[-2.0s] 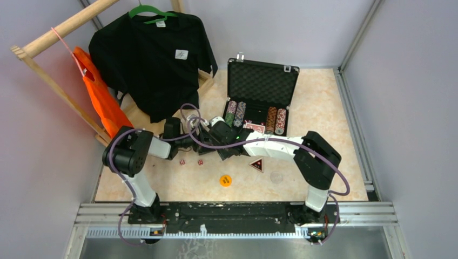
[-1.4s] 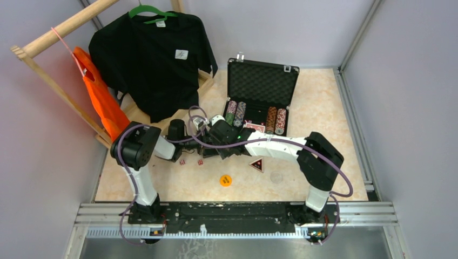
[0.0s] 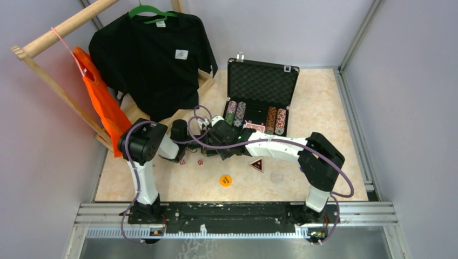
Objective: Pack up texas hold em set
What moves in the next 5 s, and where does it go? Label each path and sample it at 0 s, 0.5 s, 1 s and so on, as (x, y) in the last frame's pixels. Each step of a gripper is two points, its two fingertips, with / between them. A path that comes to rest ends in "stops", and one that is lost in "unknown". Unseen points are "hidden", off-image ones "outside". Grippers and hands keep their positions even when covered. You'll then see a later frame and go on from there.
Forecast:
robot's left gripper: (225, 152)/(226, 148) (226, 151)/(227, 148) (226, 151)/(227, 149) (227, 151)/(227, 151) (229, 125)/(229, 125) (237, 112)/(237, 112) (241, 117)/(241, 117) (238, 123)/(238, 123) stops
robot's right gripper: (222, 154)/(228, 149) (222, 154)/(228, 149) (222, 153)/(228, 149) (221, 153)/(229, 148) (238, 141)/(246, 136) (244, 130)/(251, 126) (252, 128)/(259, 125) stops

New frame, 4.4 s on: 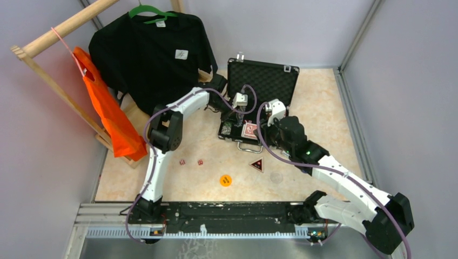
robot's left gripper: (239, 124)/(239, 124) (240, 122)/(240, 125) (240, 121)/(240, 125) (242, 110)/(242, 114) (231, 87)/(233, 91) (195, 108)/(214, 111) (201, 120)/(215, 121) (203, 122)/(218, 124) (203, 122)/(218, 124) (207, 123)/(220, 125) (208, 123)/(222, 125)
robot's right gripper: (254, 130)/(262, 127) (254, 130)/(261, 126) (254, 130)/(261, 126) (254, 130)/(261, 127) (253, 135)/(262, 131) (271, 126)/(288, 128) (291, 127)/(291, 127) (294, 132)/(294, 132) (294, 140)/(294, 140) (293, 146)/(295, 148) (283, 141)/(300, 148)

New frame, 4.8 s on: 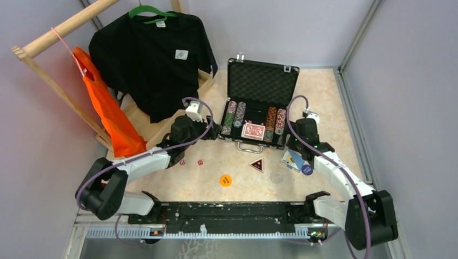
blue card deck: (292, 160) (292, 160) (288, 161) (285, 160) (283, 159) (283, 160) (283, 160) (282, 160) (275, 169) stops
clear round button: (276, 177) (276, 177) (276, 177) (276, 177) (276, 177) (276, 177) (276, 177) (276, 177) (271, 184) stops
robot's right gripper: (281, 139)/(297, 144) (287, 151)/(306, 159) (281, 153)/(301, 161) (277, 153)/(297, 159) (278, 153)/(295, 159) (279, 154)/(297, 159) (295, 149)/(299, 150) (290, 153)/(292, 154) (277, 158)/(289, 161) (259, 165)/(278, 160) (258, 164)/(277, 158)

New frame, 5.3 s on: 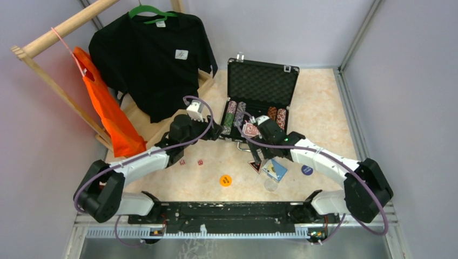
blue card deck: (274, 170) (274, 170) (274, 170) (274, 170) (274, 167) (275, 159) (272, 154) (267, 154) (266, 155) (266, 155) (263, 141)
robot's left gripper: (211, 124)/(223, 127) (210, 123)/(222, 126) (208, 122)/(221, 125) (207, 121)/(220, 125) (207, 121)/(220, 125) (212, 118)/(226, 121) (234, 131)/(241, 134) (247, 139)/(251, 140) (250, 148)/(255, 149) (254, 152)/(256, 152) (255, 151)/(256, 151)
robot's right gripper: (256, 158)/(274, 149) (259, 165)/(273, 150) (266, 173)/(276, 157) (266, 176)/(276, 161) (267, 171)/(274, 160) (266, 160)/(274, 148) (261, 152)/(270, 141) (256, 155)/(263, 143) stops

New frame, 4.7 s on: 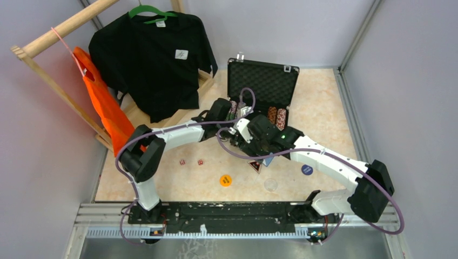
blue card deck: (266, 155) (261, 129) (256, 102) (255, 106) (255, 109) (254, 111) stops
robot's left gripper: (256, 152)/(256, 152) (250, 141)/(251, 141) (248, 103)/(250, 103) (248, 109)/(250, 109) (251, 110)/(252, 110) (250, 114)/(252, 114) (248, 115)/(252, 114) (246, 114)/(255, 112) (243, 111)/(244, 111) (244, 106)/(249, 106) (247, 111)/(252, 111)
robot's right gripper: (254, 156)/(262, 143) (252, 153)/(262, 137) (261, 136)/(278, 122) (271, 125)/(292, 115) (272, 126)/(293, 116) (272, 128)/(293, 118) stops

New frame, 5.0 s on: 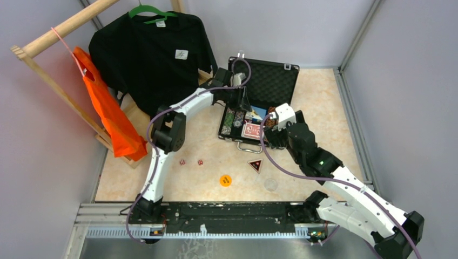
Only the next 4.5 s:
robot's left gripper: (247, 111)/(252, 111) (251, 114)/(256, 114) (235, 98)/(244, 100) (185, 119)/(202, 115) (179, 132)/(194, 123) (175, 135)/(189, 125) stops
robot's right gripper: (270, 130)/(291, 120) (270, 131)/(290, 121) (267, 130)/(282, 126) (247, 130)/(263, 124) (224, 150)/(233, 144) (200, 161)/(210, 152) (198, 162)/(205, 157) (198, 163)/(204, 158) (200, 163)/(202, 161) (201, 160)/(202, 159)

